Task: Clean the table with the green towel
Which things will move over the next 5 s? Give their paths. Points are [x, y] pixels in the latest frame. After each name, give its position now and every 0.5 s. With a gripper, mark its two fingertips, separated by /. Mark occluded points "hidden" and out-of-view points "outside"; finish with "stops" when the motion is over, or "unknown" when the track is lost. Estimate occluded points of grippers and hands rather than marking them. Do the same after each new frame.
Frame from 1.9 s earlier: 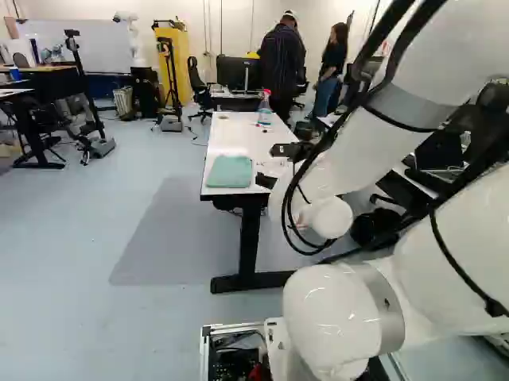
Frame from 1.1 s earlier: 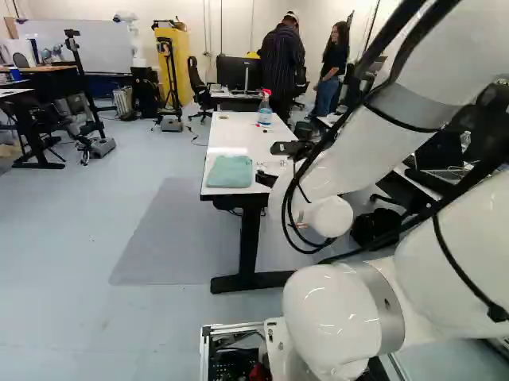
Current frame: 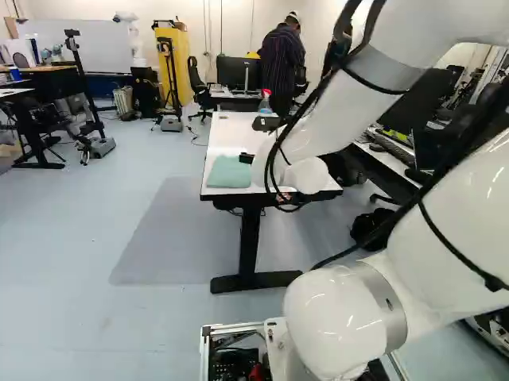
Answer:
robot's right gripper: [246, 156]/[279, 154] [238, 157]/[270, 156] [232, 158]/[263, 158] [226, 159]/[257, 161] [220, 161]/[251, 162] [213, 158]/[242, 159] [213, 165]/[242, 166] [219, 166]/[235, 167] [226, 167]/[228, 167] [226, 162]/[228, 162] [226, 154]/[228, 154]

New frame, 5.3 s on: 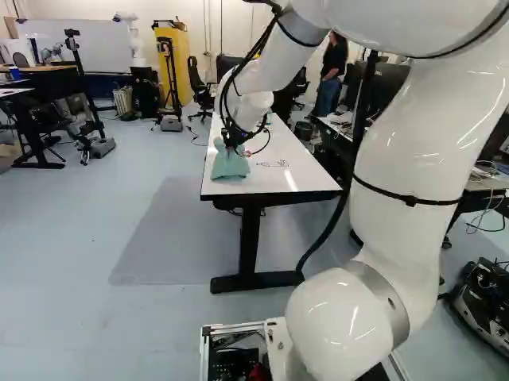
green towel: [229, 161] [239, 159] [248, 158] [251, 159] [251, 160] [251, 163] [251, 165] [251, 167] [251, 167] [254, 168] [262, 168]
robot's right gripper: [228, 149]/[230, 149] [238, 146]/[240, 147] [248, 145]/[250, 146] [251, 143]/[253, 143] [251, 147]/[252, 147] [250, 154]/[252, 154] [250, 156]/[252, 156] [250, 161]/[252, 161] [250, 164]/[252, 164] [257, 164]/[259, 164] [268, 164]/[270, 164]

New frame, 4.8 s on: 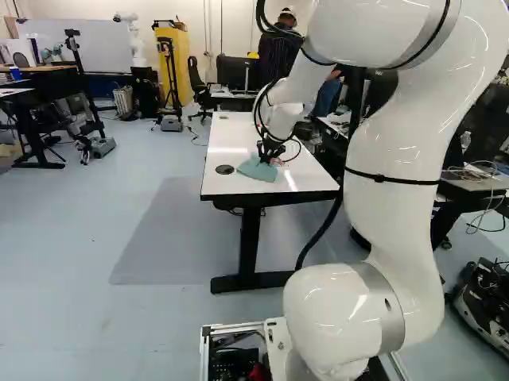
green towel: [258, 168] [267, 168] [277, 168] [280, 164] [277, 162] [270, 159] [262, 158] [254, 159] [254, 162] [257, 166] [264, 168]
robot's right gripper: [264, 164]/[265, 164] [274, 164]/[276, 164] [285, 163]/[286, 163] [287, 159]/[288, 160] [278, 155]/[280, 156] [268, 153]/[269, 153] [258, 152]/[260, 153] [249, 154]/[251, 154] [248, 158]/[250, 158] [257, 161]/[259, 161] [268, 162]/[270, 163]

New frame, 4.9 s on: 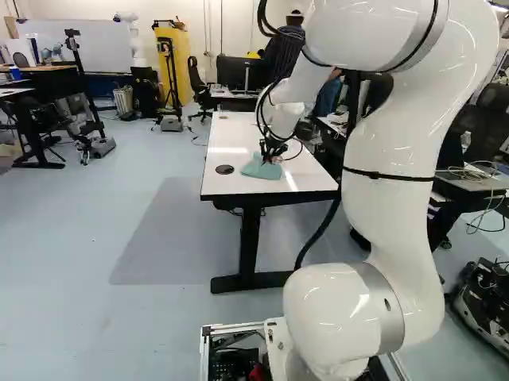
green towel: [262, 167] [271, 169] [279, 167] [277, 164] [271, 161] [263, 160] [258, 163] [255, 165] [252, 167] [255, 167] [260, 170]
robot's right gripper: [266, 162]/[268, 163] [277, 163]/[279, 164] [285, 162]/[287, 162] [279, 157]/[281, 158] [269, 155]/[270, 156] [259, 155]/[260, 155] [249, 156]/[251, 156] [245, 160]/[246, 160] [248, 159]/[249, 159] [254, 156]/[256, 156] [263, 160]/[265, 161]

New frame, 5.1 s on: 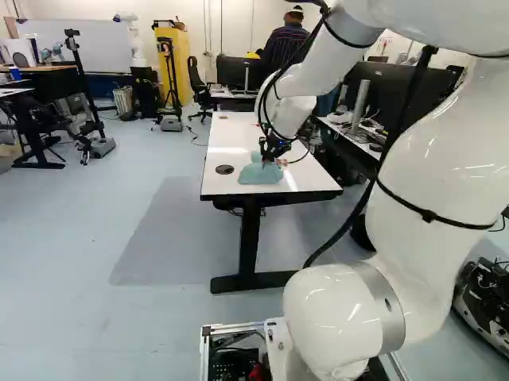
robot's right gripper: [265, 161]/[267, 162] [275, 165]/[277, 166] [276, 163]/[278, 163] [273, 157]/[275, 158] [267, 152]/[269, 153] [263, 150]/[264, 150] [262, 156]/[264, 157] [262, 157]/[264, 157] [262, 159]/[263, 159] stops

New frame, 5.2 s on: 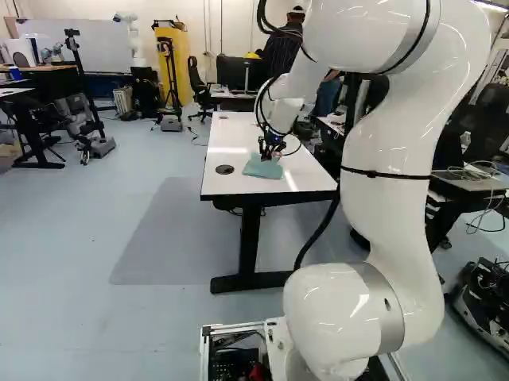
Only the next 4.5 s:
green towel: [262, 167] [268, 164] [266, 160] [261, 157] [255, 158] [254, 162] [256, 166] [260, 170] [265, 172] [270, 174]
robot's right gripper: [264, 161]/[266, 162] [272, 158]/[273, 158] [267, 153]/[268, 154] [258, 151]/[259, 151] [249, 152]/[250, 153] [246, 157]/[248, 157] [249, 162]/[251, 162] [254, 167]/[256, 167] [260, 164]/[262, 164] [266, 164]/[268, 164]

